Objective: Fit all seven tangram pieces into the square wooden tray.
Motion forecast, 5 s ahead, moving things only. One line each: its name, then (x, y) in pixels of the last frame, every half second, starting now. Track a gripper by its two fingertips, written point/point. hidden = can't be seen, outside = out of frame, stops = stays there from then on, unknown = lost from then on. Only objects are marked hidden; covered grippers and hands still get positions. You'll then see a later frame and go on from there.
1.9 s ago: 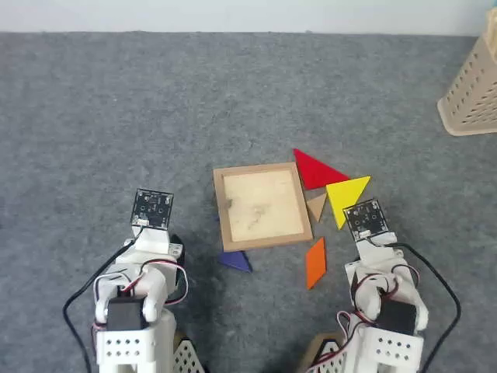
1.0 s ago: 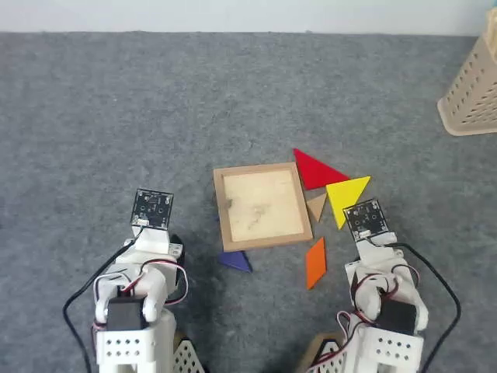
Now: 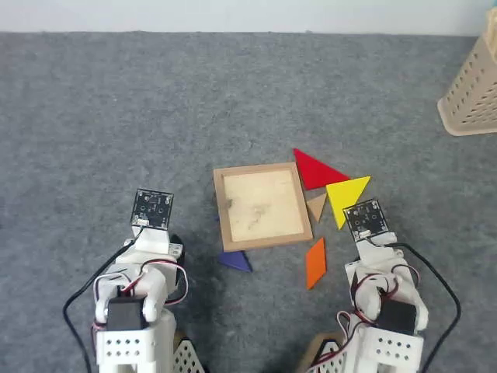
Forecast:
square wooden tray: (262, 206) (262, 206) (262, 206) (262, 206) (262, 206) (262, 206) (264, 206) (272, 205) (286, 201) (295, 198) (301, 199)
large red triangle: (317, 172) (317, 172) (317, 172) (317, 172) (317, 172) (317, 172) (318, 172) (324, 171) (338, 169) (348, 169) (353, 169)
right gripper: (360, 255)/(368, 253) (360, 255)/(368, 253) (360, 255)/(368, 253) (363, 250)/(372, 247) (361, 230)/(370, 227) (333, 201)/(341, 198) (291, 190)/(299, 186) (304, 186)/(312, 183) (321, 183)/(329, 181) (331, 183)/(339, 182) (335, 182)/(343, 181)

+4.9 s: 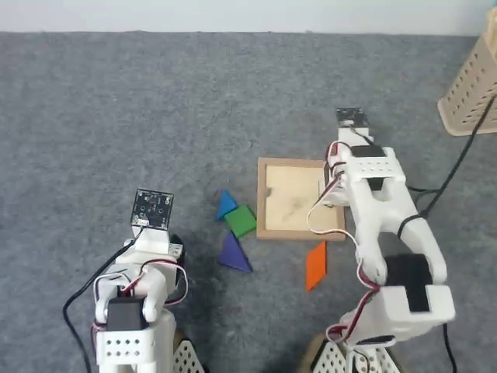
large red triangle: (353, 169) hidden hidden hidden hidden (365, 170) (364, 171) (364, 173) (363, 174) hidden hidden
right gripper: (334, 183)/(342, 182) (338, 181)/(347, 178) (343, 180)/(351, 174) (347, 179)/(357, 171) (352, 179)/(364, 169) (356, 178)/(371, 166) (354, 174)/(370, 163) (352, 171)/(369, 160) (349, 167)/(368, 157) (352, 183)/(371, 165) (359, 181)/(374, 164)

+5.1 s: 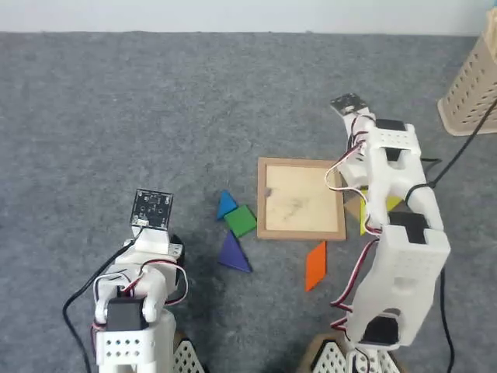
large red triangle: hidden (371, 158) (328, 161) (295, 170) (299, 174) (301, 175) (301, 175) (301, 175) (301, 175) (300, 189) (300, 191)
right gripper: (360, 180)/(374, 163) (363, 168)/(379, 157) (324, 169)/(337, 155) (300, 180)/(307, 161) (307, 184)/(310, 164) (308, 184)/(313, 163) (313, 187)/(319, 165) (309, 180)/(318, 163) (303, 171)/(314, 159) (301, 173)/(310, 165) (301, 189)/(309, 183)

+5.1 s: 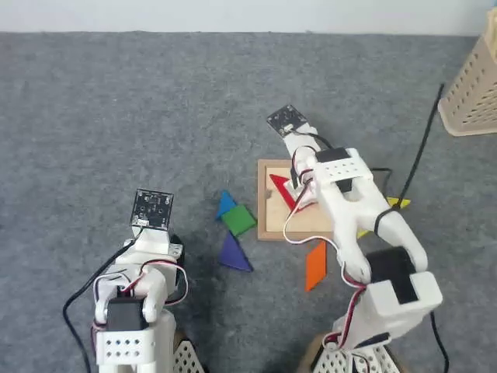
large red triangle: (301, 190) (300, 176) (301, 179) (302, 181) (301, 177) stops
right gripper: (301, 193)/(308, 187) (300, 173)/(308, 169) (305, 176)/(313, 172) (310, 178)/(319, 175) (301, 173)/(309, 169) (299, 159)/(308, 155) (319, 167)/(329, 165) (343, 181)/(355, 182) (362, 191)/(376, 194) (365, 185)/(383, 190) (362, 184)/(388, 191)

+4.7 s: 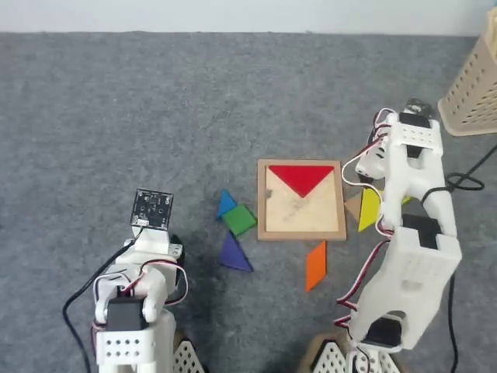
large yellow triangle: (377, 206) (377, 205) (378, 205) (378, 205) (380, 206) (391, 201) (401, 192) (405, 186) stops
right gripper: (366, 183)/(385, 189) (359, 185)/(390, 192) (358, 188)/(396, 195) (363, 190)/(401, 199) (362, 198)/(403, 203) (369, 197)/(410, 203) (384, 181)/(420, 190) (387, 176)/(423, 190) (383, 183)/(422, 197) (384, 181)/(421, 190) (385, 173)/(419, 176)

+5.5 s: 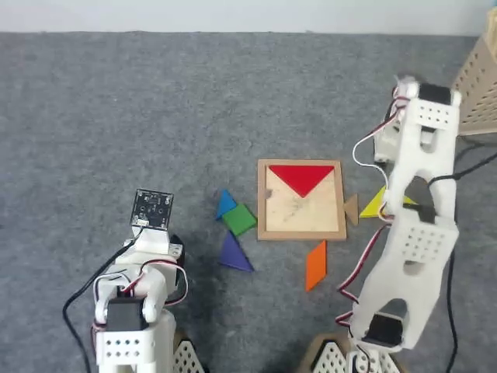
large yellow triangle: (391, 206) (391, 206) (391, 206) (392, 207) (400, 210) (405, 216) stops
right gripper: (384, 166)/(416, 166) (391, 180)/(398, 157) (382, 200)/(393, 178) (377, 216)/(389, 186) (395, 195)/(415, 186) (424, 173)/(443, 178) (421, 183)/(439, 190) (399, 215)/(418, 221) (400, 209)/(420, 216) (391, 204)/(419, 211) (390, 211)/(425, 221)

